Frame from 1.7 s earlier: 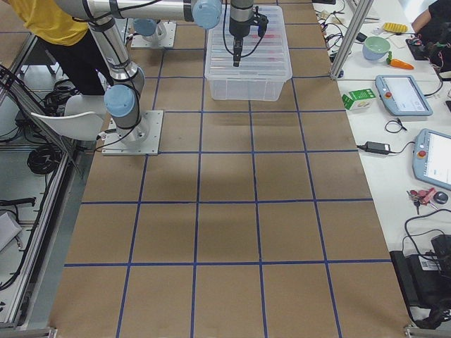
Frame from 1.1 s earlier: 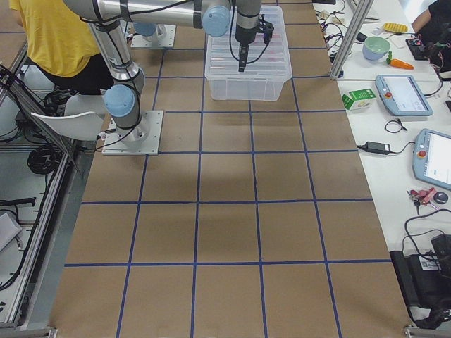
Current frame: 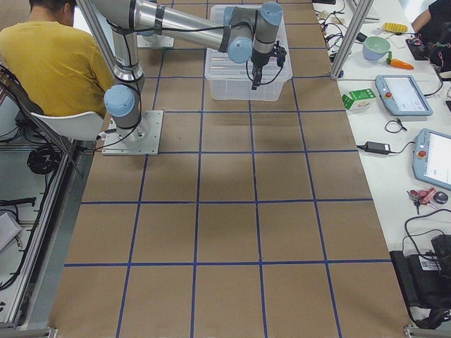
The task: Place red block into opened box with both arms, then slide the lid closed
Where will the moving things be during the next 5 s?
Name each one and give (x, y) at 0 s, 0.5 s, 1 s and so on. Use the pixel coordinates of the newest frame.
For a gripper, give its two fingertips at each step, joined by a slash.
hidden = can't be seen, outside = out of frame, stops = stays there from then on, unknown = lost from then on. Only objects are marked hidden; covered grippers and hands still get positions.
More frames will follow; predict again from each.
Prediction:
clear plastic box lid: (248, 42) (248, 42) (248, 43) (248, 48) (249, 54) (249, 60) (249, 64) (249, 65) stops
robot's right gripper: (254, 75)/(254, 89) (254, 77)/(254, 91) (254, 79)/(255, 93) (255, 86)/(257, 101) (256, 93)/(259, 108) (257, 99)/(260, 114) (257, 103)/(261, 119) stops

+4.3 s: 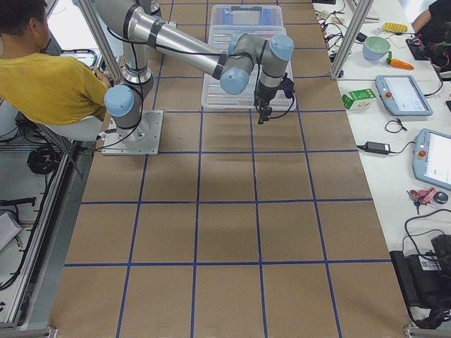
robot's left gripper: outside outside outside/(240, 5) (245, 8)/(240, 12) (245, 14)/(241, 18) (245, 18)/(242, 20) (248, 11)/(246, 13) outside outside/(246, 0) (244, 18)/(243, 21) (240, 25)/(240, 28)
robot's right gripper: (256, 108)/(260, 124) (256, 108)/(260, 124) (256, 99)/(260, 115) (245, 83)/(247, 99) (241, 69)/(241, 84) (239, 64)/(238, 79) (240, 62)/(239, 76) (239, 59)/(239, 74) stops

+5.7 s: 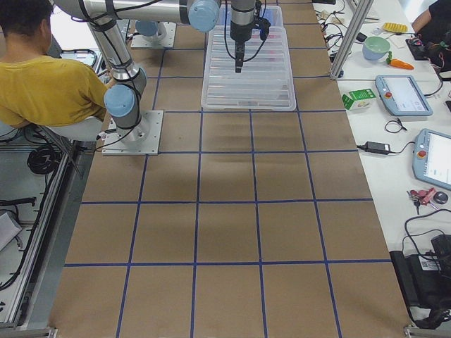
clear plastic box lid: (249, 69) (249, 69) (249, 69) (249, 69) (249, 69) (249, 69) (249, 69) (249, 69) (249, 66) (249, 62) (249, 55)
robot's left gripper: (240, 31)/(239, 34) (240, 29)/(240, 34) (246, 16)/(246, 24) outside outside outside outside stops
robot's right gripper: (239, 58)/(238, 72) (239, 58)/(238, 72) (239, 61)/(238, 74) (239, 66)/(238, 80) (243, 87)/(243, 102) (247, 105)/(249, 122) (246, 115)/(247, 132) (244, 114)/(245, 131) (246, 109)/(246, 126) (247, 105)/(247, 121) (247, 99)/(249, 114)

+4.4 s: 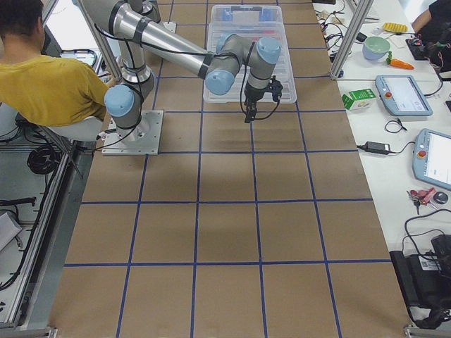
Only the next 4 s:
clear plastic box lid: (249, 63) (249, 56) (249, 50) (249, 47) (248, 45) stops
robot's right gripper: (247, 106)/(247, 122) (247, 100)/(248, 116) (248, 93)/(250, 107) (248, 87)/(250, 101) (248, 84)/(249, 98) (252, 79)/(254, 93) (249, 59)/(251, 74) (243, 51)/(243, 65) (240, 50)/(239, 65)

